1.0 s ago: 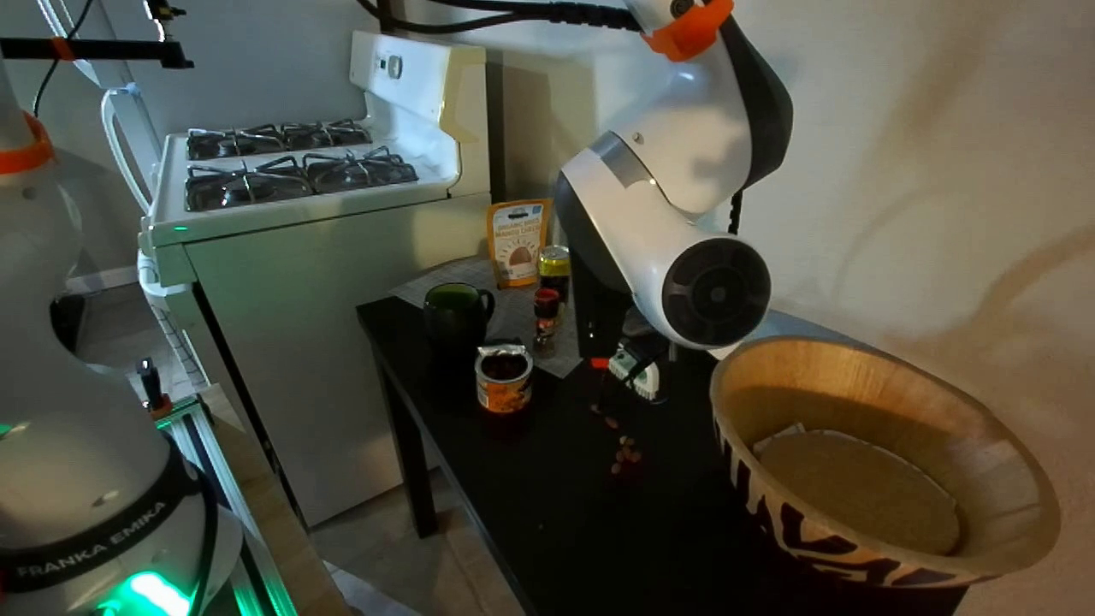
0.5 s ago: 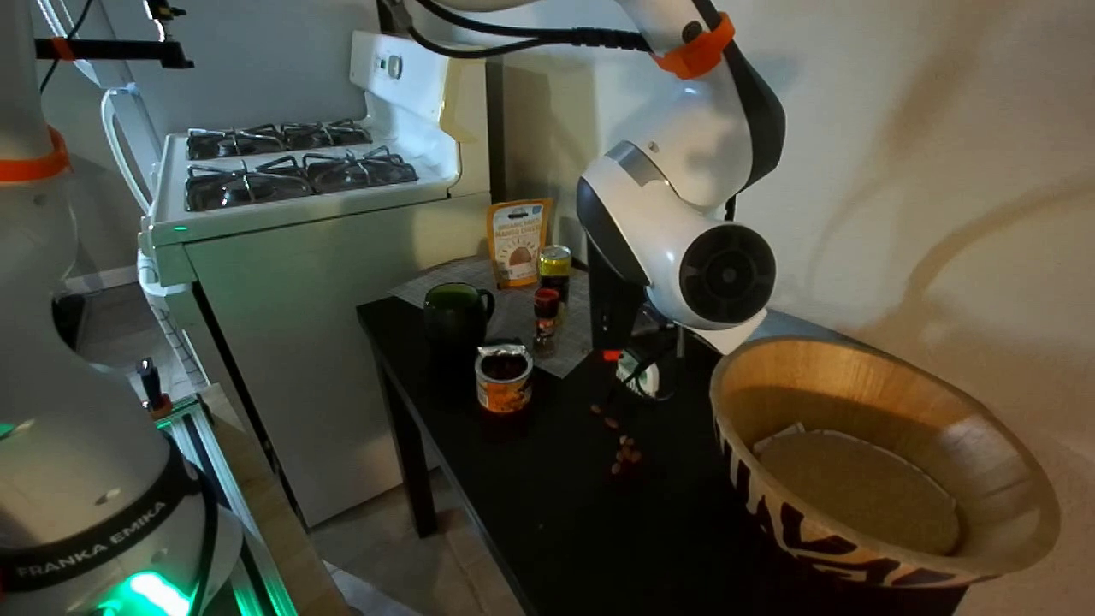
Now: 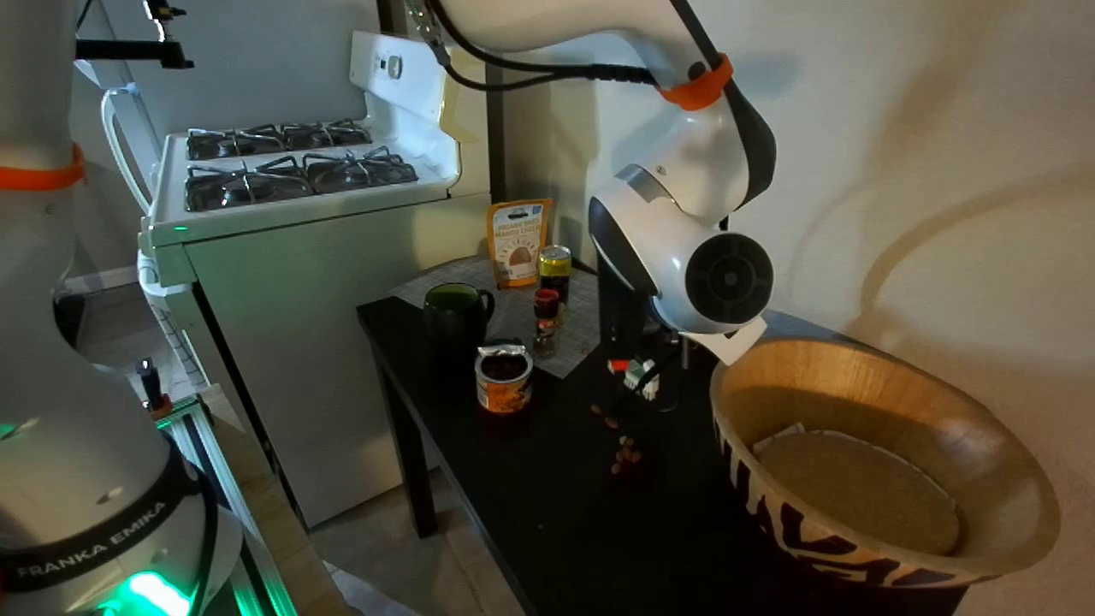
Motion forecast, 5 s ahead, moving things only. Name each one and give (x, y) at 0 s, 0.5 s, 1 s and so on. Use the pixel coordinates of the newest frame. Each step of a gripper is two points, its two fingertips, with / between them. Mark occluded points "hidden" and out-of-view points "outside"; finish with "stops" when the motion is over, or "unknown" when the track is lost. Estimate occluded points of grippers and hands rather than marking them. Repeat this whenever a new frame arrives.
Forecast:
gripper: (660, 306)/(660, 301) (661, 317)/(660, 313) (659, 316)/(659, 312) (648, 319)/(647, 314) (656, 316)/(654, 312) (654, 299)/(652, 295) (650, 311)/(647, 308) (664, 283)/(660, 280) (662, 260)/(658, 256) (605, 272)/(601, 268) (567, 263)/(563, 259)

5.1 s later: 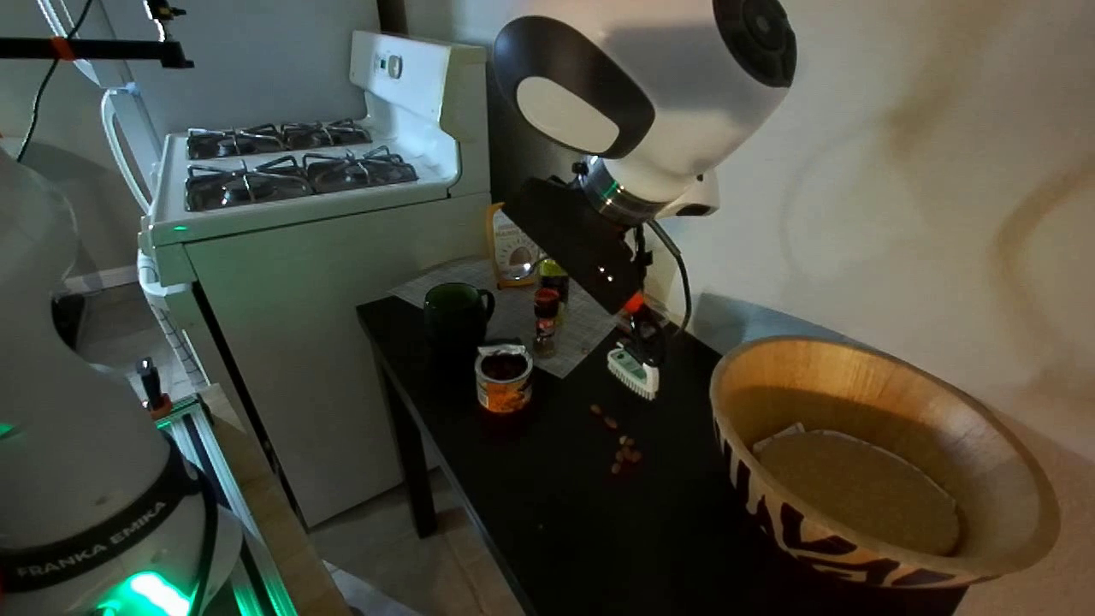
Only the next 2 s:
metal spoon: (537, 264) (500, 251) (503, 265) (485, 279) (471, 297)
gripper: (561, 256)/(557, 253) (521, 242)/(517, 238) (519, 255)/(515, 252) (497, 271)/(493, 269) (502, 275)/(474, 260)

